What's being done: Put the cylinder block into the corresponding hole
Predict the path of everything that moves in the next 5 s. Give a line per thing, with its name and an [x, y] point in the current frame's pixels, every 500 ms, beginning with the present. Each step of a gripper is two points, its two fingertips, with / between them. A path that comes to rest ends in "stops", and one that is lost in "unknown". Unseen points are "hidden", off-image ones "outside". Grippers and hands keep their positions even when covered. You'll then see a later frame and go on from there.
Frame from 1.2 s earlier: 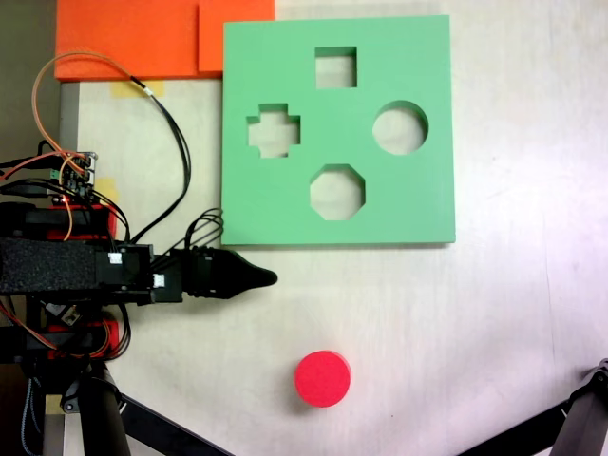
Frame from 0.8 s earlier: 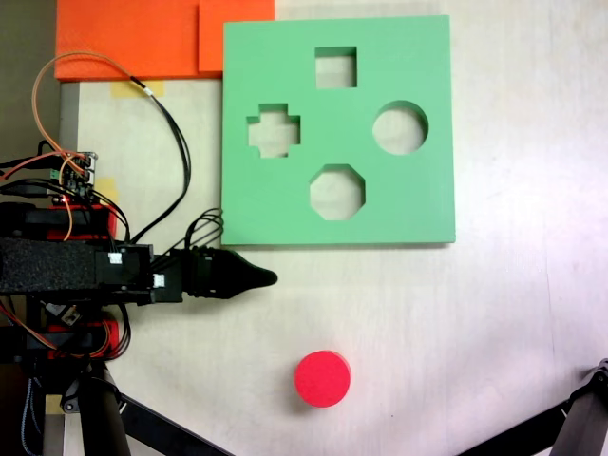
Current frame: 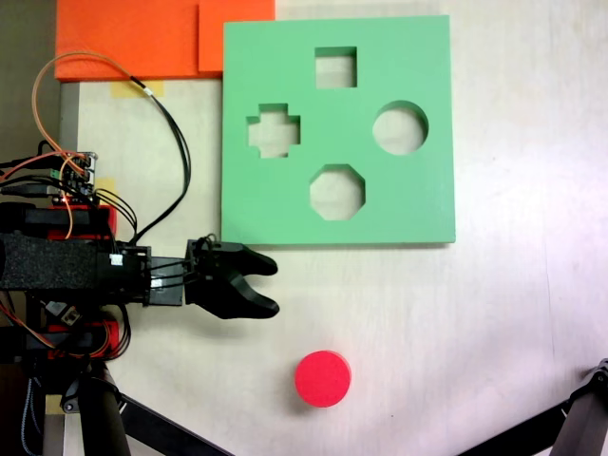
red cylinder block: [323, 378] [323, 378] [323, 378] [323, 378] [323, 378] [325, 381] [324, 381] [341, 297] [362, 196] [382, 129] [398, 116]
black robot gripper: [275, 269]/[277, 310] [283, 256]/[272, 326] [304, 286]/[275, 358] [326, 318]/[279, 392] [348, 348]/[293, 419] [354, 360]/[309, 423] [354, 362]/[318, 419] [362, 269]/[347, 335] [372, 162]/[382, 233] [385, 96]/[409, 161] [399, 83]/[425, 146]

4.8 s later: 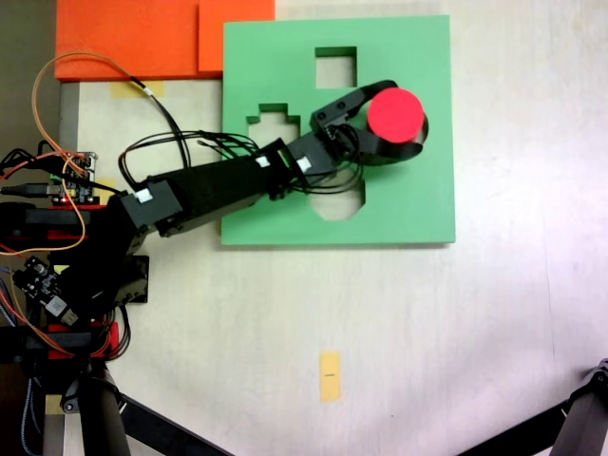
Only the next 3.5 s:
black robot gripper: [396, 85]/[422, 147] [404, 81]/[430, 144] [406, 86]/[431, 147] [394, 81]/[419, 154] [339, 156]/[333, 189] [281, 231]/[257, 255] [273, 233]/[252, 257] [275, 249]/[253, 266]

